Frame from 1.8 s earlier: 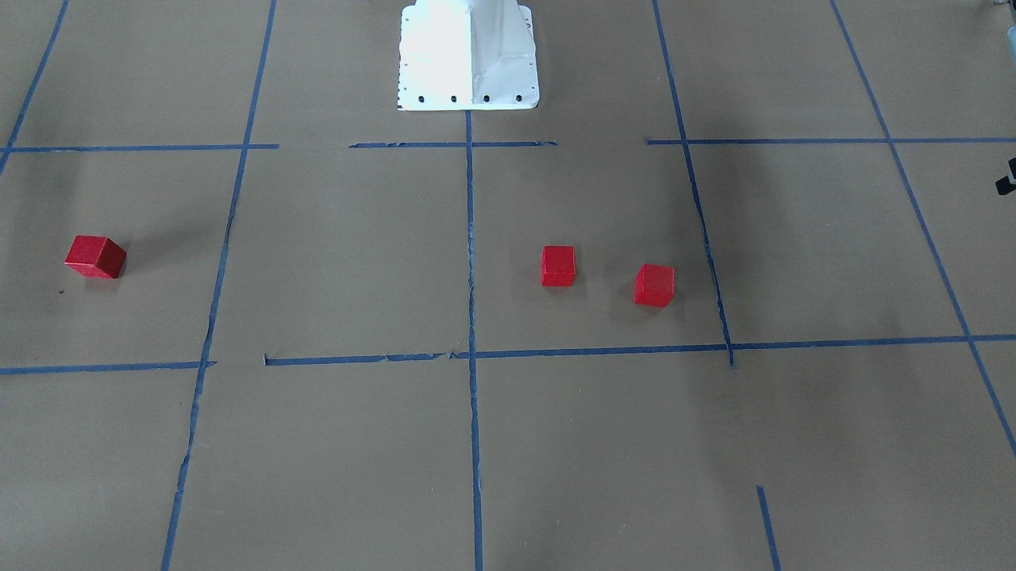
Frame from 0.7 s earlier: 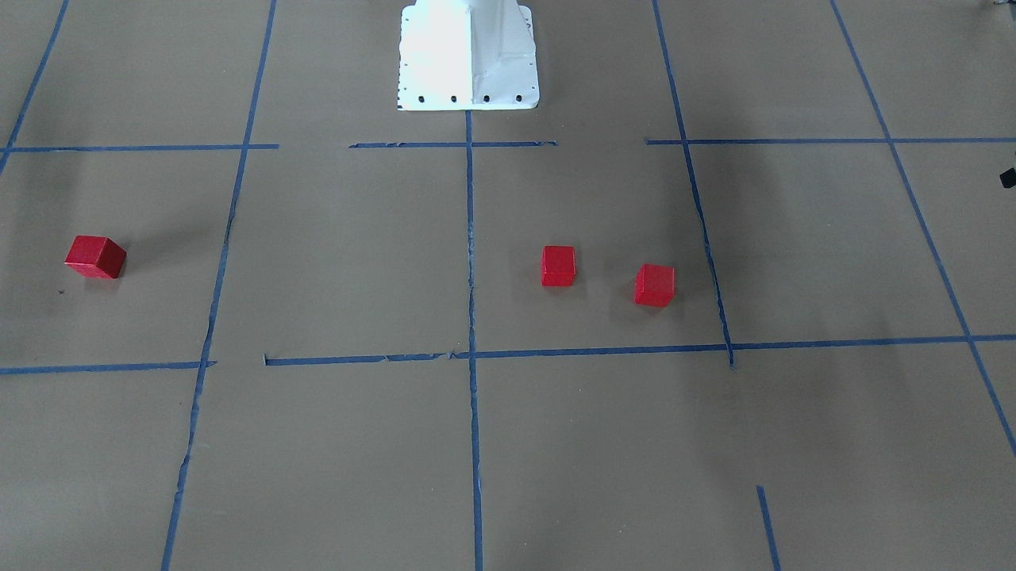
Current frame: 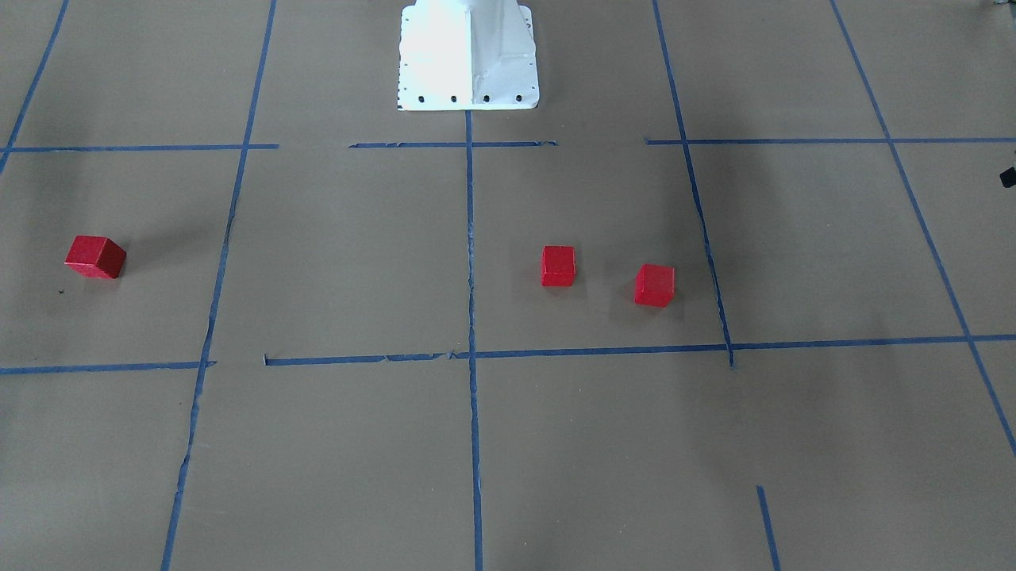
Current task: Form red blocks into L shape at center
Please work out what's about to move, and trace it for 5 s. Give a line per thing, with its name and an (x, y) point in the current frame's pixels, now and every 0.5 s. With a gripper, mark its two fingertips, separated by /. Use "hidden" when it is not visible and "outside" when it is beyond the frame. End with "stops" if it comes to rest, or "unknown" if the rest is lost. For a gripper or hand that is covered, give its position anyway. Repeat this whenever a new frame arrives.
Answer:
red cube: (95, 257) (95, 257) (95, 257) (95, 257) (96, 257) (97, 258) (102, 258) (220, 251) (338, 243) (451, 236) (459, 236)
robot's right gripper: outside (56, 249)/outside (90, 263)/(33, 260) (106, 261)/(48, 259) (111, 261)/(54, 260) (121, 259)/(65, 258) (117, 260)/(84, 259) (188, 256)/(154, 260) (358, 232)/(324, 234) (466, 238)/(433, 237) (484, 246)/(453, 245)

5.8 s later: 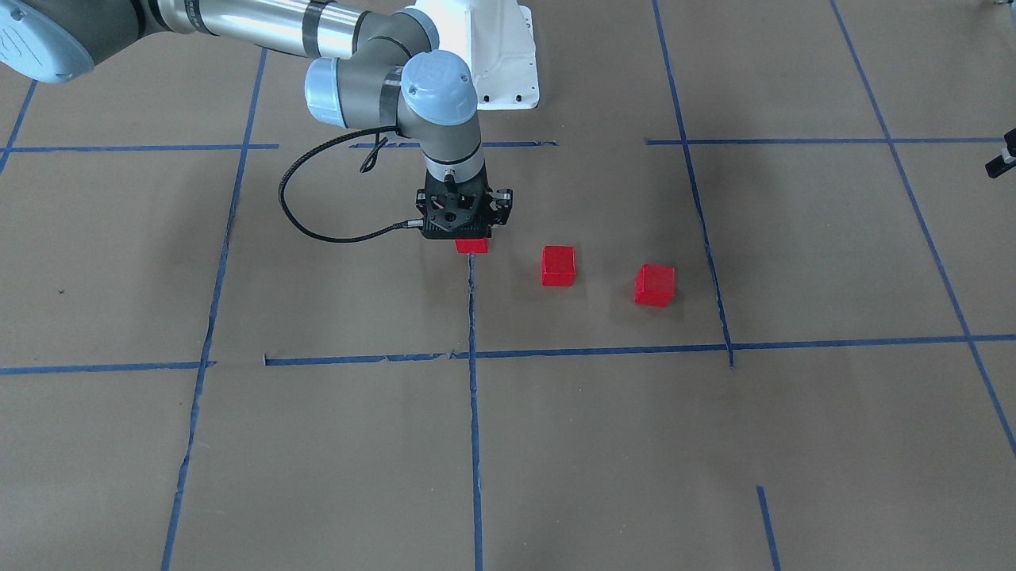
robot's left gripper: outside/(991, 171) outside/(991, 171) outside/(992, 170) outside/(984, 174) (955, 220)/(898, 200) (771, 223)/(713, 205) (639, 224)/(581, 214) (607, 245)/(551, 241) (593, 265)/(539, 263) (583, 276)/(542, 276) (548, 278)/(516, 279)
robot's right gripper: (488, 236)/(457, 236) (487, 239)/(456, 240) (499, 241)/(453, 242) (496, 246)/(440, 247) (409, 242)/(348, 241) (294, 228)/(233, 232) (190, 227)/(128, 235) (119, 217)/(56, 222) stops

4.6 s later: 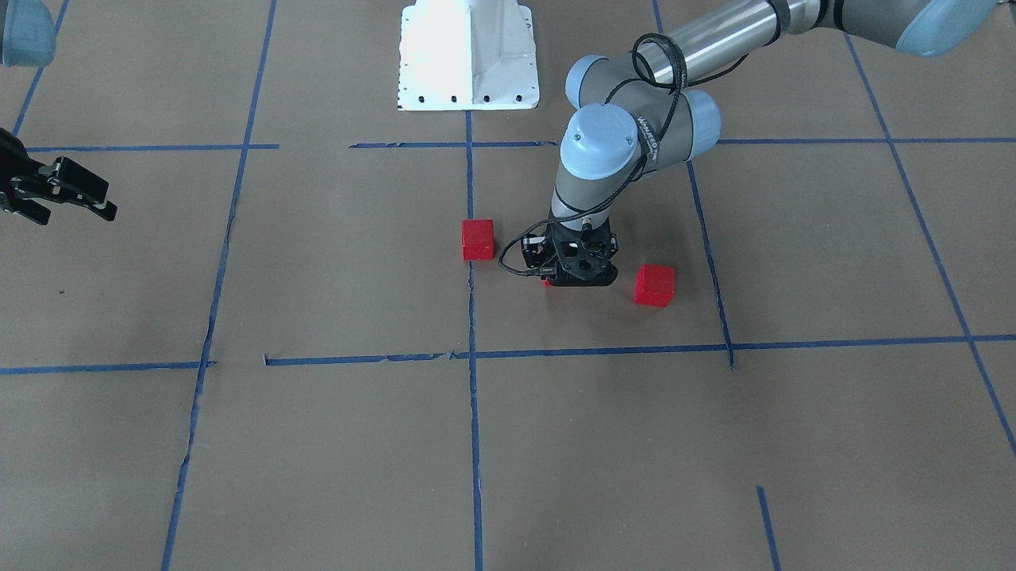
red cube: (557, 266) (533, 266) (511, 268) (490, 269) (482, 268) stops
robot's left gripper: (577, 277)/(543, 277) (532, 283)/(499, 284) (505, 289)/(473, 290) (498, 281)/(467, 281) (498, 279)/(466, 280) (496, 277)/(465, 278) (497, 276)/(466, 276) (497, 275)/(466, 276) (496, 274)/(465, 275) (500, 272)/(460, 273) (509, 271)/(453, 271)

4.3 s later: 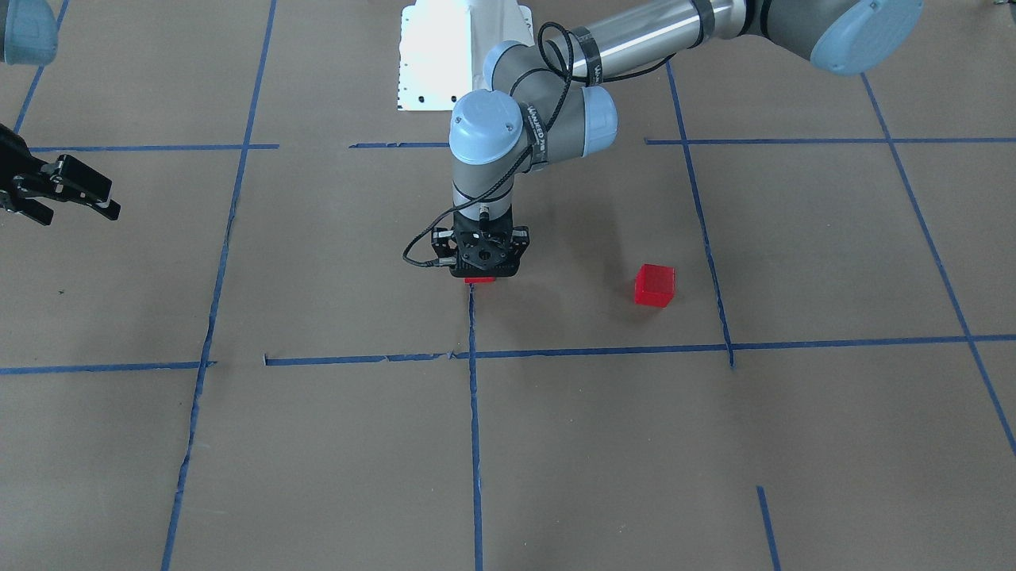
red cube: (654, 285) (654, 285) (654, 285) (654, 285) (654, 285) (655, 286) (656, 288) (657, 290) (625, 272) (580, 245) (552, 243)
robot's left gripper: (496, 273)/(464, 274) (505, 269)/(450, 270) (553, 282)/(495, 282) (679, 303)/(618, 295) (706, 293)/(649, 285) (688, 281)/(634, 274) (684, 286)/(633, 280) (673, 292)/(641, 289) (663, 269)/(632, 279) (586, 233)/(572, 259) (547, 232)/(546, 261)

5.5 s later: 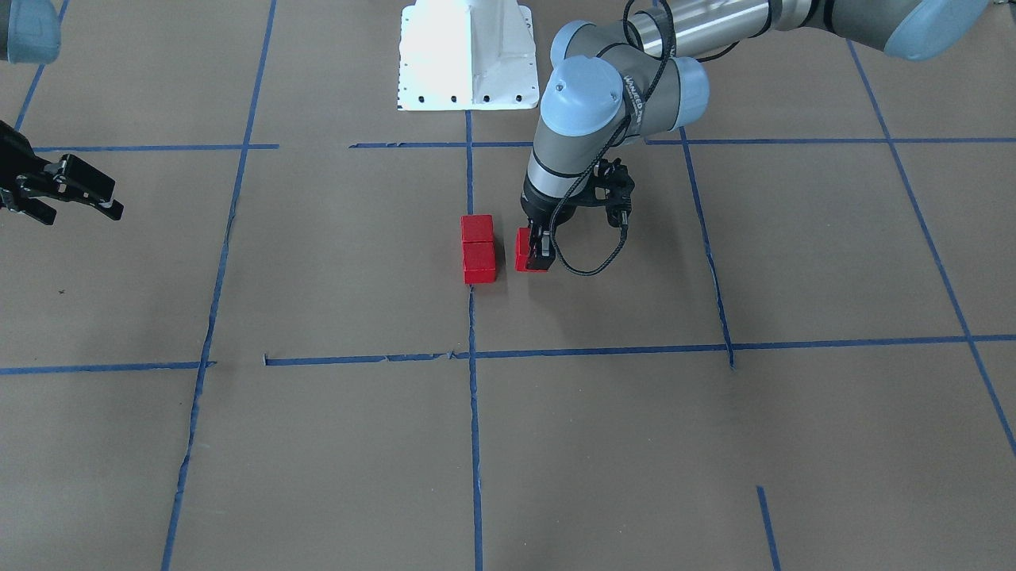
red cube: (532, 249) (528, 255) (522, 257) (516, 257) stops
robot's left gripper: (530, 244)/(531, 271) (525, 249)/(528, 276) (512, 247)/(516, 274) (510, 248)/(513, 275) (510, 250)/(514, 277) (511, 252)/(514, 279) (508, 240)/(514, 284) (508, 235)/(513, 281) (533, 220)/(530, 270) (613, 225)/(593, 271) (706, 237)/(666, 267)
robot's right gripper: (118, 215)/(55, 220) (119, 214)/(56, 219) (118, 213)/(55, 217) (118, 213)/(55, 217) (118, 213)/(55, 218) (119, 213)/(56, 217) (119, 213)/(56, 218) (119, 214)/(56, 218) (117, 214)/(54, 218) (88, 224)/(24, 227) (28, 228)/outside

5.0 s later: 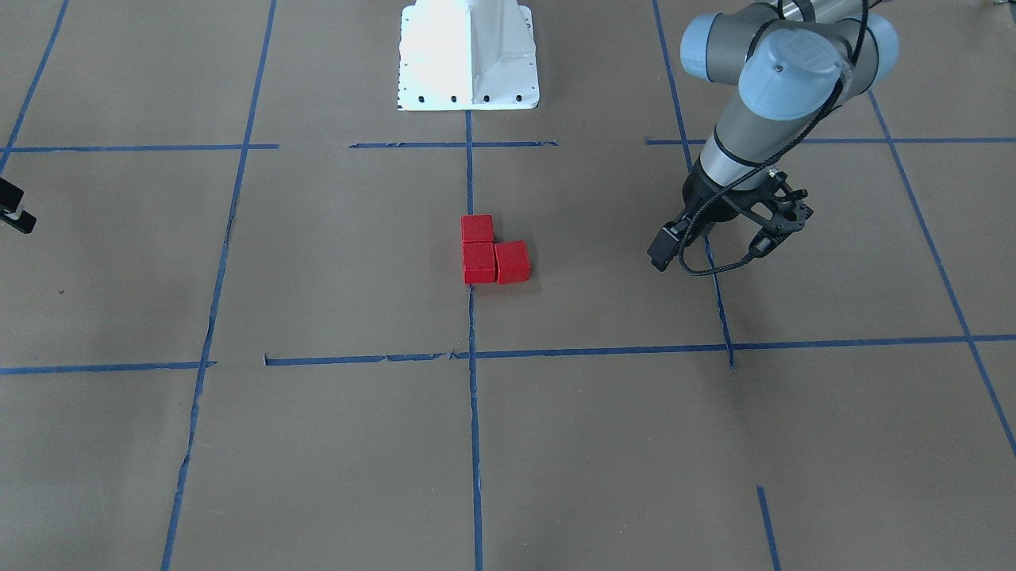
robot's left gripper: (701, 235)/(662, 267) (842, 258)/(786, 275) (1007, 245)/(939, 246) outside outside outside outside stops
robot's right gripper: (31, 228)/outside outside outside outside outside outside outside outside stops

